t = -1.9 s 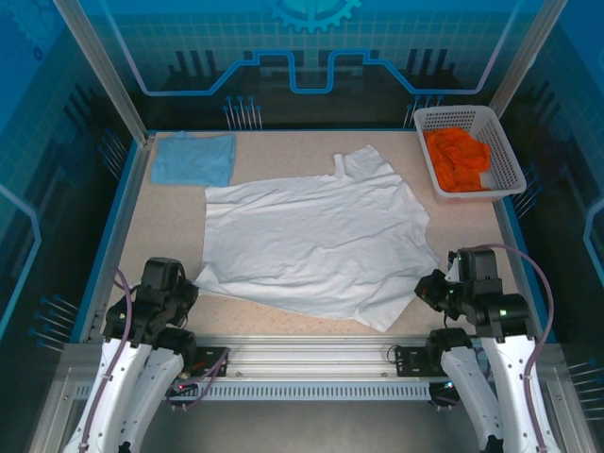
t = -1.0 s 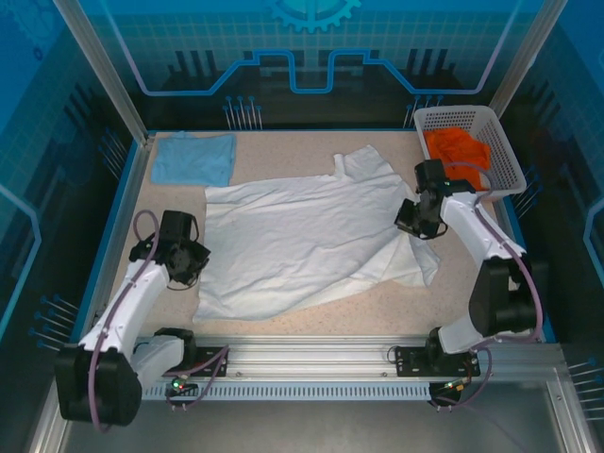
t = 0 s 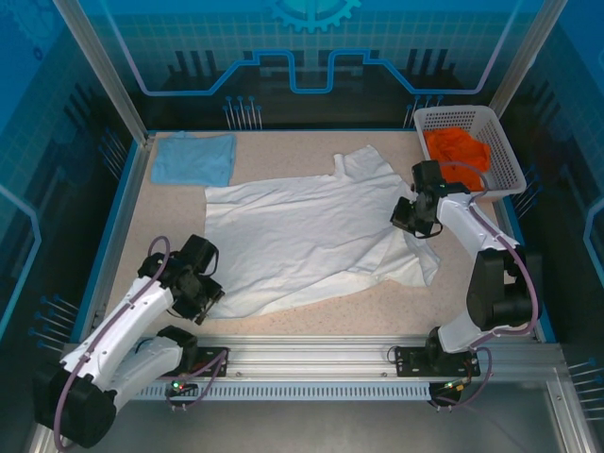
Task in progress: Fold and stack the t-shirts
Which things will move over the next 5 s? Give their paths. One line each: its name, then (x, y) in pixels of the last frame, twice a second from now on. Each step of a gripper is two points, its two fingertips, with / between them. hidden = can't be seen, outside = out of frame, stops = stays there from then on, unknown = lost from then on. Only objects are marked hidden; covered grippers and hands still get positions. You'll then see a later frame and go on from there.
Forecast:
robot's left gripper: (206, 315)/(216, 302) (208, 328)/(216, 315) (211, 321)/(211, 321) (213, 286)/(214, 286) (216, 260)/(216, 260) (210, 254)/(210, 254) (205, 256)/(211, 252) (210, 250)/(231, 236) (224, 292)/(240, 278) (219, 285)/(227, 277) (218, 280)/(224, 275)
robot's right gripper: (398, 225)/(398, 225) (397, 225)/(397, 225) (397, 225)/(397, 225) (398, 220)/(398, 220) (405, 219)/(405, 219) (404, 216)/(404, 216) (400, 199)/(400, 200) (404, 204)/(423, 216) (422, 262)/(434, 275) (424, 267)/(435, 281) (428, 261)/(437, 273)

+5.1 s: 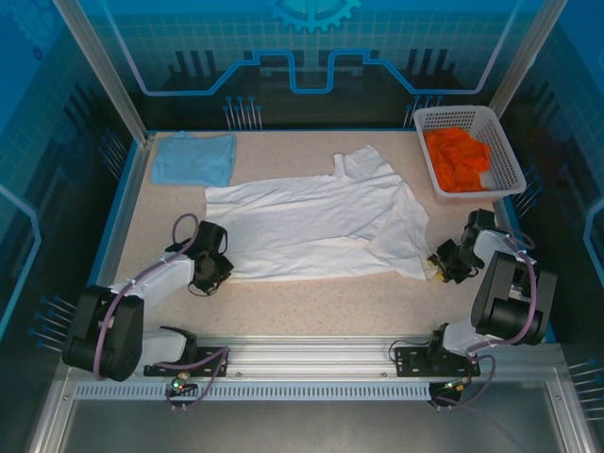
robot's left gripper: (220, 279)/(222, 276) (214, 274)/(214, 274) (208, 276)/(210, 274) (214, 255)/(238, 239) (334, 240)/(353, 249) (357, 243)/(368, 254) (356, 244)/(365, 255) (357, 243)/(358, 244) (336, 222)/(338, 224) (311, 206)/(328, 209) (246, 228)/(263, 221)
robot's right gripper: (430, 264)/(436, 273) (441, 268)/(442, 268) (443, 262)/(451, 275) (400, 224)/(416, 235) (397, 255)/(410, 264) (401, 256)/(412, 265) (400, 255)/(410, 265) (400, 257)/(409, 265) (399, 256)/(408, 264) (398, 254)/(408, 263) (381, 241)/(394, 247)

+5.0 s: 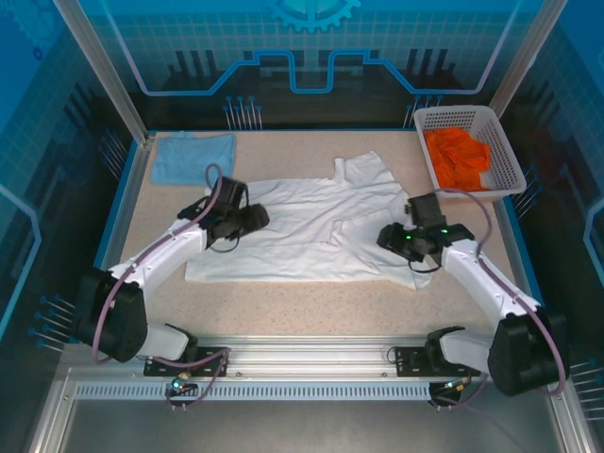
white t-shirt: (316, 227) (314, 228) (310, 242) (307, 254) (306, 258) (306, 258) (306, 258) (306, 257) (306, 257) (306, 256) (307, 261)
robot's left gripper: (246, 227)/(264, 219) (229, 270)/(244, 257) (222, 282)/(236, 269) (219, 304)/(234, 289) (213, 259)/(233, 239) (202, 205)/(214, 189) (195, 209)/(207, 194) (199, 204)/(208, 194) (203, 200)/(204, 199) (203, 196)/(203, 196) (200, 216)/(200, 216)
robot's right gripper: (382, 241)/(395, 247) (362, 264)/(376, 268) (364, 276)/(378, 281) (376, 302)/(390, 309) (386, 237)/(409, 248) (366, 157)/(384, 163) (362, 170)/(377, 173) (361, 175)/(374, 178) (368, 177)/(368, 177) (368, 161)/(368, 161) (372, 181)/(372, 181)

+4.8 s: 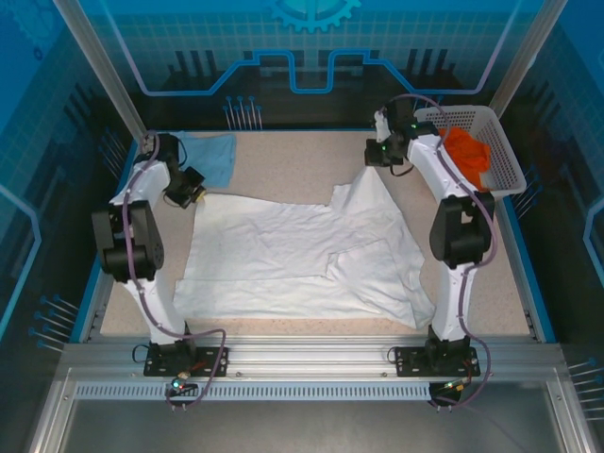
white t-shirt: (306, 255) (308, 269) (308, 273) (308, 273) (307, 273) (306, 271) stops
robot's left gripper: (201, 196)/(201, 196) (190, 244)/(190, 244) (188, 253)/(188, 253) (172, 238)/(178, 227) (233, 224)/(237, 222) (210, 233)/(214, 230) (212, 214)/(224, 204) (296, 228)/(308, 223) (301, 232)/(312, 227) stops
robot's right gripper: (367, 161)/(368, 161) (380, 206)/(380, 206) (390, 244)/(390, 244) (411, 246)/(423, 252) (383, 218)/(385, 218) (396, 230)/(399, 232) (388, 208)/(401, 216) (346, 216)/(356, 219) (342, 223)/(349, 224) (344, 226)/(353, 227) (345, 228)/(348, 228)

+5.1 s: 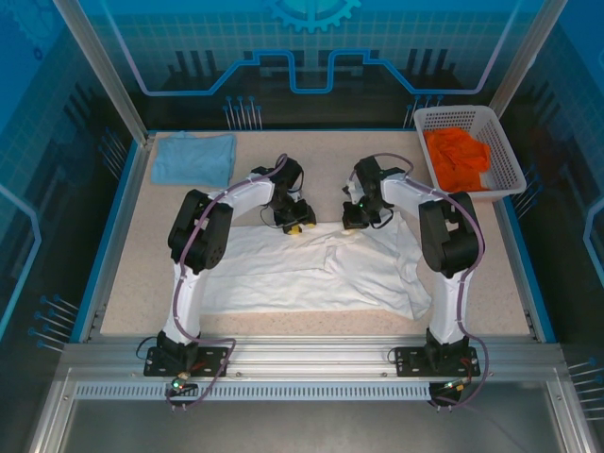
white t-shirt: (304, 267) (304, 267) (304, 267) (303, 267) (303, 261) (301, 243) (299, 228) (300, 229) (303, 228) (309, 225) (316, 223)
robot's left gripper: (299, 232)/(311, 228) (299, 232)/(311, 228) (299, 231)/(312, 227) (282, 229)/(296, 225) (227, 252)/(239, 244) (225, 263)/(238, 253) (216, 248)/(232, 238) (230, 270)/(247, 263) (247, 299)/(265, 293) (305, 300)/(324, 298) (338, 272)/(360, 268)
robot's right gripper: (347, 228)/(347, 228) (345, 237)/(345, 237) (335, 271)/(348, 270) (366, 220)/(376, 223) (370, 219)/(380, 223) (351, 173)/(359, 179) (336, 142)/(347, 152) (362, 189)/(377, 199) (340, 183)/(355, 191) (302, 169)/(315, 176) (318, 154)/(331, 164)

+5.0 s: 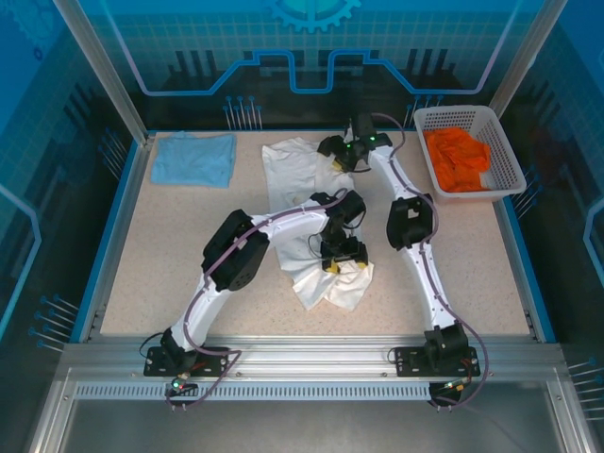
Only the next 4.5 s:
white t-shirt: (316, 223) (317, 224) (317, 224) (317, 224) (315, 227) (315, 227) (315, 226) (316, 220) (316, 213) (316, 208)
robot's left gripper: (337, 272)/(359, 268) (291, 218)/(312, 209) (294, 211)/(311, 203) (289, 211)/(310, 200) (253, 269)/(273, 260) (274, 311)/(287, 306) (276, 318)/(287, 314) (276, 316)/(276, 316) (280, 293)/(281, 293) (281, 226)/(281, 225)
robot's right gripper: (318, 153)/(331, 163) (348, 142)/(365, 153) (352, 259)/(370, 268) (350, 302)/(366, 308) (349, 304)/(364, 310) (352, 317)/(365, 321) (355, 319)/(359, 320) (365, 323)/(365, 323) (364, 288)/(364, 288) (356, 223)/(356, 224)

